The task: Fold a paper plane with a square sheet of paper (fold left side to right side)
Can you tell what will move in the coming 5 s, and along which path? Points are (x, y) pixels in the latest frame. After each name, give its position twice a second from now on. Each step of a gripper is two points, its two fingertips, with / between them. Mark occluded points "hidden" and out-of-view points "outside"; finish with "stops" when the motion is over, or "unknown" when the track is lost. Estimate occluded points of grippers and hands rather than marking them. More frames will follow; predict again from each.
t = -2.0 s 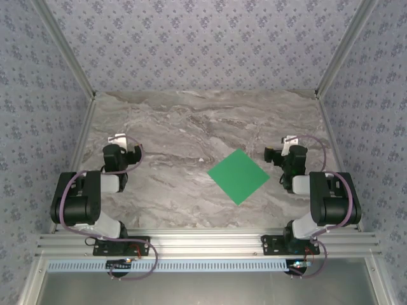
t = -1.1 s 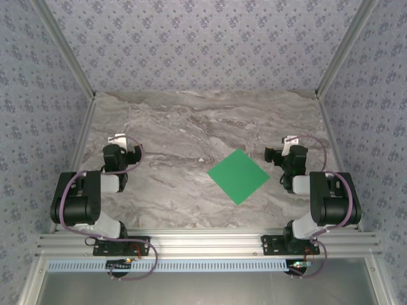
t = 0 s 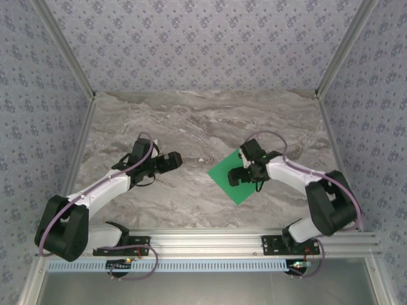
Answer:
green paper sheet: (238, 176) (235, 174) (217, 167) (217, 167) (217, 167) (218, 167) (216, 168) (214, 170) (214, 168) (209, 157) (207, 140)
robot's left gripper: (162, 167)/(180, 160) (161, 164)/(179, 157) (158, 165)/(176, 158) (169, 168)/(183, 160) (194, 173)/(208, 166) (199, 173)/(213, 167) (199, 174)/(210, 170) (200, 174)/(209, 170) (202, 171)/(206, 169) (197, 158)/(199, 157) (196, 143)/(197, 141)
robot's right gripper: (233, 181)/(254, 177) (226, 182)/(247, 178) (200, 178)/(221, 178) (206, 173)/(227, 171) (228, 156)/(249, 157) (219, 159)/(239, 158) (214, 165)/(235, 163) (216, 169)/(233, 169) (218, 168)/(233, 171) (228, 158)/(238, 165) (220, 145)/(226, 153)

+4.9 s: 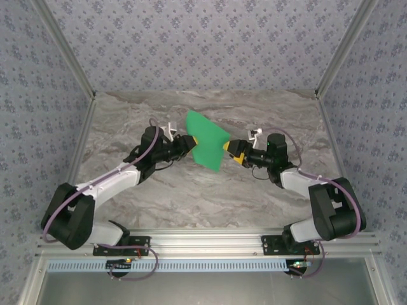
green paper sheet: (207, 140) (207, 138) (207, 141) (215, 148) (204, 149) (205, 143) (208, 153) (206, 174) (207, 174) (210, 170) (214, 170)
robot's left gripper: (196, 144)/(197, 142) (195, 142)/(197, 139) (173, 145)/(182, 136) (159, 139)/(171, 142) (171, 138)/(179, 149) (182, 146)/(182, 147) (188, 154)/(188, 154) (188, 179)/(188, 179) (189, 174)/(189, 174) (200, 165)/(206, 162) (203, 165)/(212, 160)
robot's right gripper: (223, 147)/(229, 155) (217, 140)/(218, 143) (220, 137)/(220, 137) (219, 148)/(219, 148) (223, 150)/(223, 150) (227, 139)/(227, 139) (228, 154)/(234, 151) (230, 173)/(235, 173) (223, 179)/(225, 180) stops

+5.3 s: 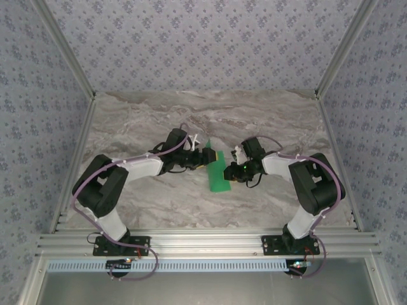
robot's right gripper: (224, 179)/(227, 179) (226, 177)/(230, 178) (227, 160)/(232, 163) (222, 160)/(226, 163) (219, 163)/(221, 165) (221, 167)/(221, 167) (223, 171)/(223, 171) (226, 174)/(226, 174) (226, 175)/(226, 175) (232, 168)/(236, 170) (240, 168)/(245, 169)

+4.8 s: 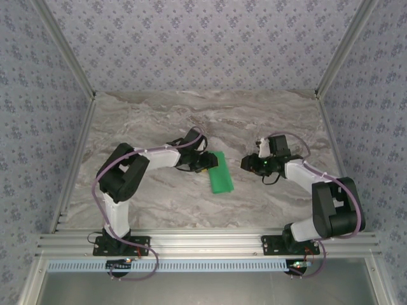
robot's right gripper: (240, 166)/(244, 168) (241, 168)/(245, 170) (241, 170)/(245, 171) (241, 170)/(245, 172) (240, 170)/(245, 172) (238, 171)/(243, 173) (236, 172)/(240, 174) (232, 175)/(235, 176) (226, 177)/(228, 178) stops

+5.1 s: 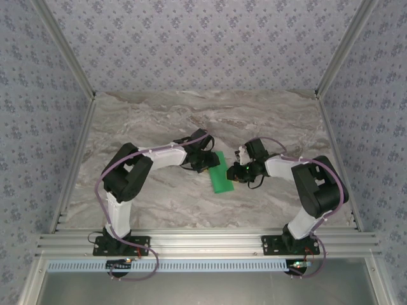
robot's left gripper: (207, 169)/(215, 165) (207, 169)/(215, 165) (207, 169)/(215, 165) (194, 167)/(202, 164) (218, 162)/(220, 161) (217, 169)/(218, 169) (211, 168)/(212, 167) (196, 160)/(197, 160) (210, 159)/(211, 159) (204, 157)/(205, 157) (194, 147)/(195, 147)

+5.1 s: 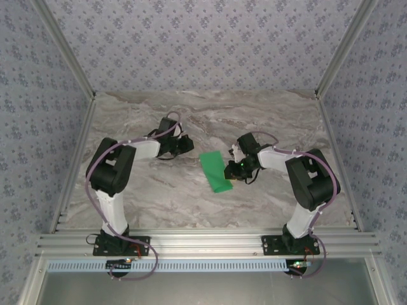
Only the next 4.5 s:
robot's left gripper: (192, 147)/(193, 147) (215, 159)/(216, 159) (214, 161)/(215, 161) (214, 161)/(215, 161) (214, 161)/(215, 161) (212, 162)/(214, 161) (213, 168)/(216, 168) (214, 172)/(216, 172) (215, 179)/(217, 179) (216, 185)/(218, 185)
robot's right gripper: (226, 179)/(228, 179) (226, 179)/(228, 179) (226, 177)/(228, 177) (222, 158)/(224, 159) (218, 157)/(219, 158) (219, 161)/(220, 161) stops

